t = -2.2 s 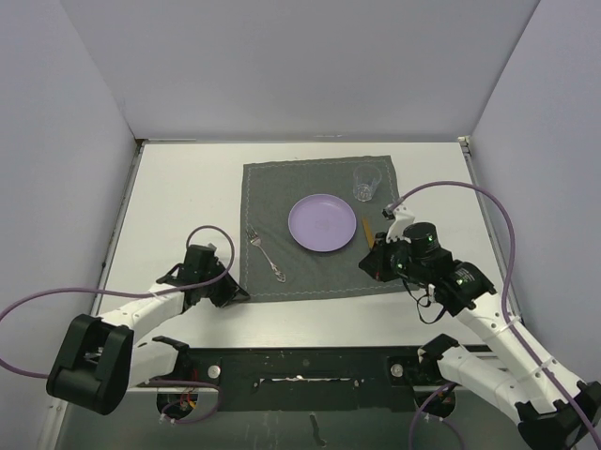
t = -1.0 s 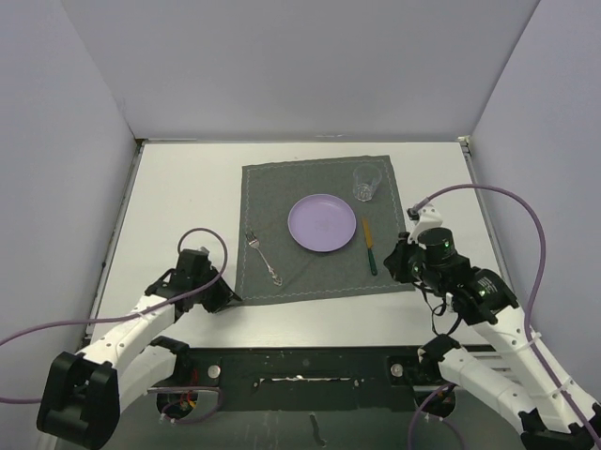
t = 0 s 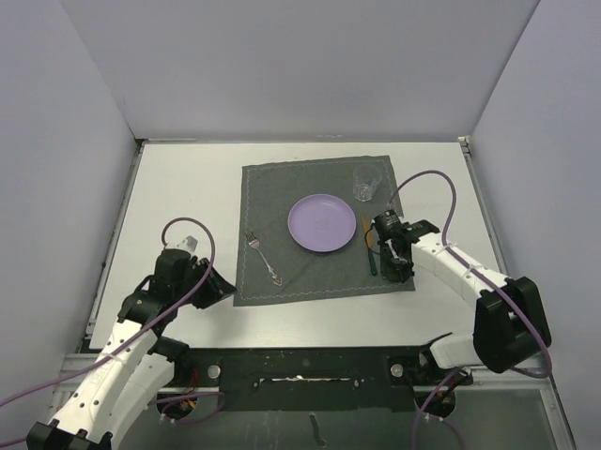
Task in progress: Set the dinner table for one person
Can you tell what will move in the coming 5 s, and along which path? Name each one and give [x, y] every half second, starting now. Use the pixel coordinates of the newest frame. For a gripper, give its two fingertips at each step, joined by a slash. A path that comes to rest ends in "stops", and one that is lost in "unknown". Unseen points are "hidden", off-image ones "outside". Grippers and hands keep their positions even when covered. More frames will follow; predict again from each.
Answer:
robot's left gripper: [230, 292]/[235, 289] [230, 289]/[236, 286] [232, 289]/[237, 287] [233, 288]/[238, 285] [233, 282]/[238, 279] [230, 276]/[235, 273] [229, 271]/[234, 268] [229, 271]/[235, 268] [230, 273]/[235, 270] [232, 293]/[237, 289] [214, 293]/[219, 289]
robot's right gripper: [390, 281]/[392, 281] [392, 268]/[394, 268] [404, 277]/[406, 277] [398, 283]/[400, 283] [398, 283]/[400, 283] [401, 285]/[403, 286] [406, 288]/[408, 289] [395, 286]/[403, 287] [383, 262]/[398, 264] [321, 267]/[329, 263] [278, 274]/[286, 266]

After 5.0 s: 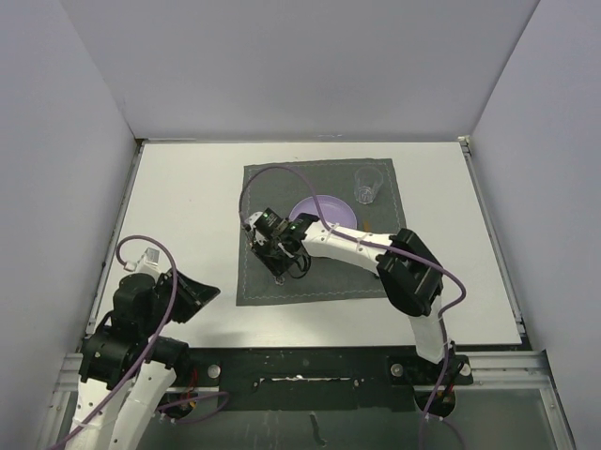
robot's left gripper: [213, 294]/[218, 289] [206, 304]/[211, 299] [202, 306]/[207, 301] [201, 306]/[206, 302] [200, 309]/[206, 304] [200, 310]/[205, 305] [198, 312]/[204, 307] [198, 312]/[204, 307] [198, 312]/[204, 307] [200, 315]/[206, 310] [199, 321]/[205, 315]
robot's right gripper: [275, 273]/[283, 265] [255, 258]/[263, 249] [262, 259]/[269, 251] [259, 258]/[266, 251] [258, 257]/[263, 252] [258, 255]/[261, 251] [262, 254]/[265, 252] [263, 255]/[265, 253] [253, 244]/[255, 243] [254, 245]/[257, 244] [260, 251]/[263, 251]

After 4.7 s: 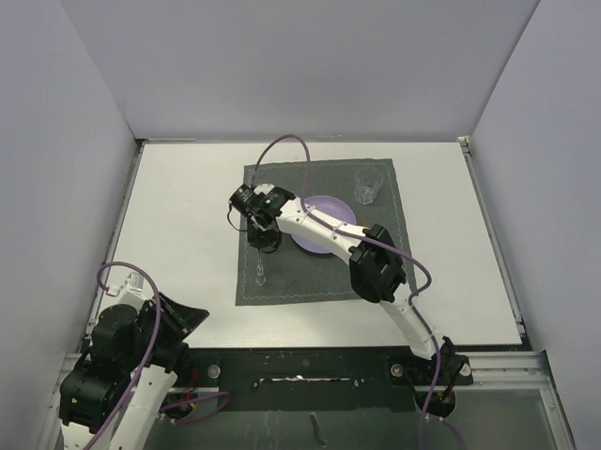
silver fork: [259, 252] [265, 262] [269, 263] [264, 255] stops
robot's left gripper: [201, 316]/[207, 311] [195, 325]/[202, 319] [193, 327]/[200, 321] [192, 327]/[199, 321] [191, 326]/[198, 320] [191, 326]/[198, 320] [190, 328]/[197, 322] [189, 329]/[197, 323] [188, 330]/[196, 323] [186, 330]/[196, 322] [166, 322]/[192, 304]
robot's right gripper: [257, 246]/[260, 246] [264, 255]/[267, 255] [268, 257]/[271, 257] [263, 249]/[266, 249] [267, 253]/[269, 253] [267, 251]/[269, 251] [266, 251]/[269, 251] [264, 250]/[268, 250] [253, 249]/[275, 248] [232, 232]/[264, 225] [355, 225]/[402, 207]

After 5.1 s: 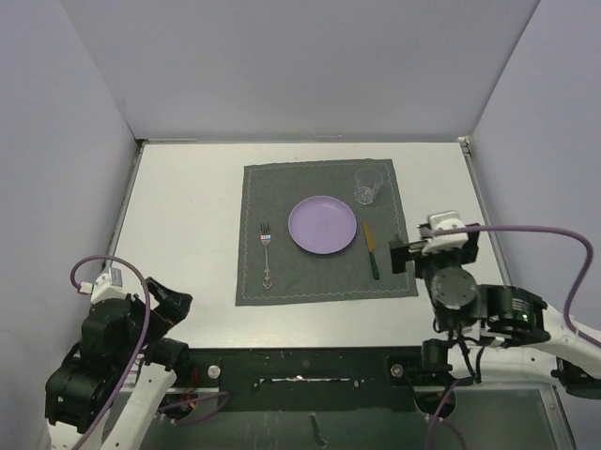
robot's left gripper: [162, 316]/[190, 295] [156, 272]/[191, 257] [164, 254]/[201, 252] [167, 234]/[204, 238] [178, 241]/[212, 246] [181, 241]/[215, 246] [188, 240]/[220, 246] [187, 238]/[220, 244] [181, 241]/[214, 246] [187, 234]/[218, 239] [186, 230]/[217, 234]
robot's right gripper: [394, 234]/[442, 223] [405, 244]/[450, 226] [397, 236]/[442, 219] [376, 175]/[417, 158] [390, 241]/[423, 233] [389, 234]/[421, 228] [389, 237]/[421, 231] [388, 240]/[420, 233] [387, 240]/[419, 233] [386, 238]/[418, 231] [391, 231]/[423, 226]

